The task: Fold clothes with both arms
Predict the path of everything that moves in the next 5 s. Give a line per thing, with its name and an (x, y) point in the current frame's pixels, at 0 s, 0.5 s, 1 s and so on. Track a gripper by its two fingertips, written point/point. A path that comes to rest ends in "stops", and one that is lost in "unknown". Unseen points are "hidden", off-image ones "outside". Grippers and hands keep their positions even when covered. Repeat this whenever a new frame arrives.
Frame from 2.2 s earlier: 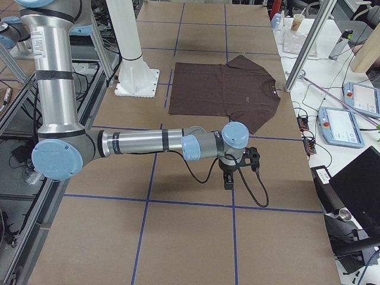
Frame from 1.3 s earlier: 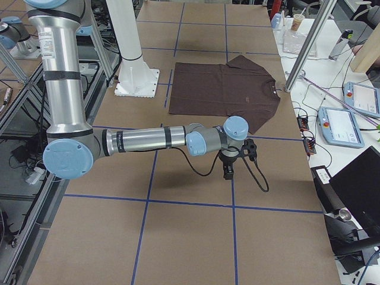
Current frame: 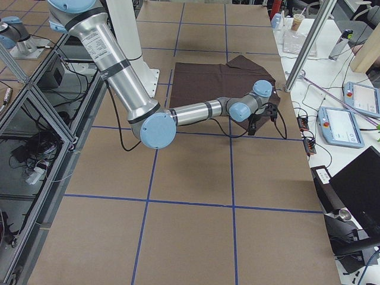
robot's left gripper: outside outside outside outside/(219, 0) outside/(219, 0) outside/(219, 0) outside/(219, 0) outside/(219, 0) (222, 9)/(219, 12) (225, 33)/(225, 37) (234, 49)/(234, 54)
robot's right gripper: (250, 121)/(250, 134) (254, 120)/(251, 132) (253, 125)/(250, 135) (252, 128)/(250, 136) (251, 132)/(251, 132) (253, 117)/(253, 117) (251, 106)/(251, 106) (251, 104)/(250, 106) (251, 93)/(247, 102) (238, 88)/(234, 99) (229, 88)/(225, 101)

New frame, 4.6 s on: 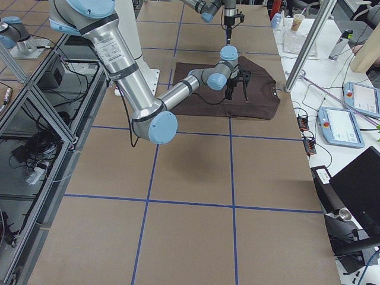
robot's left gripper: (227, 39)/(227, 43) (236, 50)/(237, 55) (240, 53)/(240, 58) (241, 54)/(241, 58) (241, 57)/(241, 57) (243, 57)/(243, 57) (242, 62)/(242, 62) (243, 66)/(243, 66) (245, 67)/(245, 67) stops
robot's right gripper: (235, 87)/(230, 99) (229, 89)/(224, 101) (229, 90)/(224, 102) (229, 90)/(224, 103) (228, 91)/(224, 104) (228, 92)/(223, 104) (227, 94)/(223, 106) (227, 96)/(222, 108) stops

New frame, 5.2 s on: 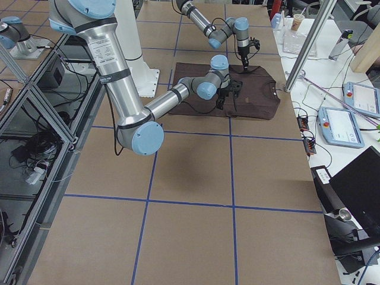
robot's left gripper: (245, 70)/(245, 70) (241, 65)/(243, 69) (223, 58)/(224, 60) (217, 56)/(218, 58) (216, 56)/(218, 58) (216, 56)/(218, 58) (216, 56)/(218, 58) (214, 56)/(216, 58) (194, 61)/(196, 64) (182, 62)/(184, 66) (178, 62)/(180, 66)
robot's right gripper: (227, 97)/(222, 109) (223, 93)/(218, 105) (196, 88)/(190, 99) (176, 93)/(168, 102) (171, 101)/(162, 108) (173, 108)/(165, 114) (171, 111)/(167, 114) (171, 110)/(170, 111) (172, 107)/(171, 108) stops

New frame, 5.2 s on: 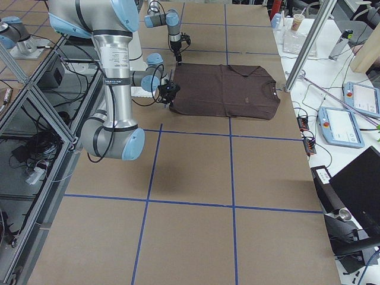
dark brown T-shirt: (223, 91) (223, 91) (224, 91) (223, 91) (221, 89) (219, 88) (220, 88) (227, 88) (232, 88) stops
robot's left gripper: (178, 62)/(180, 66) (177, 62)/(179, 66) (177, 63)/(178, 66) (177, 64)/(177, 64) (170, 58)/(170, 58) (165, 55)/(165, 55) (184, 52)/(185, 52) (208, 48)/(209, 48) (227, 51)/(227, 51) (239, 48)/(239, 48) (243, 51)/(243, 51)
robot's right gripper: (172, 106)/(172, 107) (172, 106)/(172, 107) (173, 106)/(172, 107) (174, 106)/(173, 106) (166, 101)/(166, 101) (161, 93)/(161, 94) (181, 91)/(181, 91) (208, 97)/(208, 97) (232, 103)/(232, 103) (249, 105)/(249, 105) (253, 107)/(253, 107)

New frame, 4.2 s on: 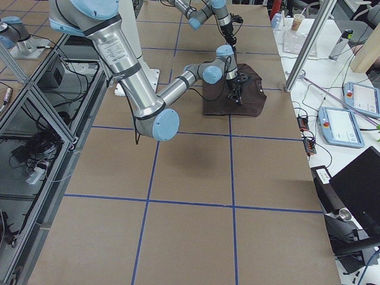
dark brown T-shirt: (233, 88) (234, 88) (235, 88) (235, 88) (235, 88) (235, 88) (235, 88) (235, 88) (235, 88) (231, 90) (218, 94)
robot's left gripper: (234, 50)/(234, 50) (241, 49)/(241, 49) (243, 53)/(244, 53) (240, 56)/(243, 57) stops
robot's right gripper: (239, 104)/(239, 104) (252, 106)/(252, 106) (252, 107)/(251, 107) (249, 102)/(246, 105) (230, 103)/(226, 108) (218, 107)/(213, 113) (214, 110)/(209, 115) (214, 110)/(209, 115) (213, 112)/(211, 114) (214, 110)/(214, 110) (203, 108)/(203, 108)

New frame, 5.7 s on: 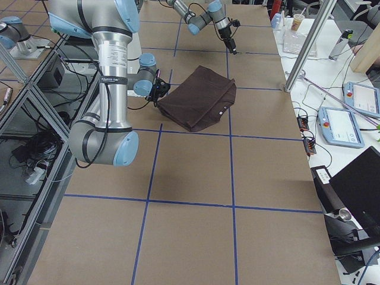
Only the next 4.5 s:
dark brown T-shirt: (199, 100) (194, 100) (193, 100) (193, 100) (193, 100) (194, 100) (196, 98) (211, 91) (220, 88) (221, 89)
robot's left gripper: (230, 53)/(233, 55) (211, 58)/(214, 59) (196, 65)/(199, 67) (194, 68)/(197, 71) (194, 67)/(197, 70) (197, 69)/(198, 69) (203, 66)/(203, 66) (232, 60)/(232, 60) (254, 65)/(254, 65) (243, 59)/(246, 60)
robot's right gripper: (154, 102)/(154, 102) (153, 93)/(149, 98) (169, 85)/(159, 96) (171, 86)/(162, 96) (171, 86)/(162, 97) (171, 87)/(162, 97) (173, 87)/(164, 98) (177, 83)/(168, 94) (183, 78)/(174, 89) (186, 81)/(178, 92)

